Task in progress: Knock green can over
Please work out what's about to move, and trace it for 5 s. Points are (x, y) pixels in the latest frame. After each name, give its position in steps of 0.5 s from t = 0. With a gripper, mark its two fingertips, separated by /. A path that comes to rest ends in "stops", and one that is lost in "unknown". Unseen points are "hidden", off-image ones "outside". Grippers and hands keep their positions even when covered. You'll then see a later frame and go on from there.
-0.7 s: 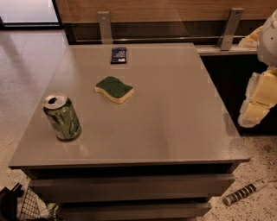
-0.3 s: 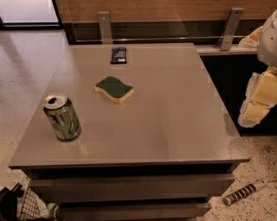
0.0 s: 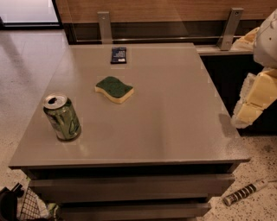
robot gripper: (235, 124)/(232, 47) (196, 133)/(199, 58) (167, 142)/(173, 67) (143, 152)/(151, 75) (119, 162)/(129, 83) (109, 153)/(125, 80) (94, 144)/(115, 77) (81, 141)/(106, 78) (70, 144)/(97, 85) (62, 143)/(87, 92) (57, 133)/(74, 98)

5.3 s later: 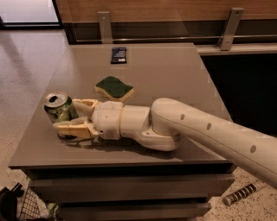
green soda can: (63, 115) (62, 114) (62, 114) (62, 109) (63, 95) (64, 93) (66, 97) (68, 104) (69, 109) (67, 118) (65, 123)
robot gripper: (55, 126)/(66, 102) (54, 125)/(65, 101) (54, 124)/(64, 100) (55, 119)/(64, 95) (57, 107)/(66, 83) (58, 105)/(66, 81) (61, 109)/(67, 85) (63, 116)/(69, 92) (64, 122)/(69, 98) (64, 130)/(68, 107) (63, 136)/(68, 113)

